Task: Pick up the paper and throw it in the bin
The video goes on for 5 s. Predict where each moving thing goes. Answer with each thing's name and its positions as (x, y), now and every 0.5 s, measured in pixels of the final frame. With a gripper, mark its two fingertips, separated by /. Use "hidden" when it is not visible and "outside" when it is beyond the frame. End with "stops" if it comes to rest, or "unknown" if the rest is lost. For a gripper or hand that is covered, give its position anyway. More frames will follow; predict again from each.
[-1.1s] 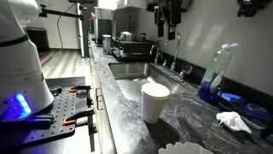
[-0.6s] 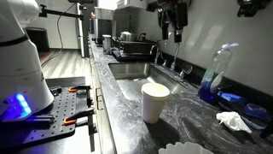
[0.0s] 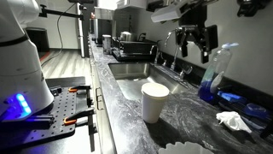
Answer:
crumpled white paper: (233, 121) (233, 121) (233, 121) (233, 121) (233, 121) (233, 121) (233, 121) (232, 121) (232, 121) (240, 128) (257, 138)
gripper: (205, 62)/(186, 57) (219, 69)/(196, 63) (217, 78)/(195, 70) (226, 101)/(204, 88) (236, 111)/(212, 97) (238, 117)/(215, 102) (234, 118)/(213, 103) (238, 125)/(216, 108) (239, 127)/(219, 111) (238, 126)/(230, 119) (258, 133)/(258, 133)

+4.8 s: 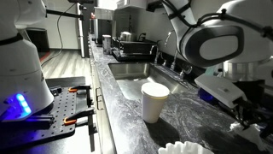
crumpled white paper: (248, 134) (268, 145) hidden hidden hidden hidden hidden hidden hidden hidden hidden
gripper: (245, 128)/(244, 128) outside outside outside outside outside outside outside outside outside (256, 114)/(235, 98)

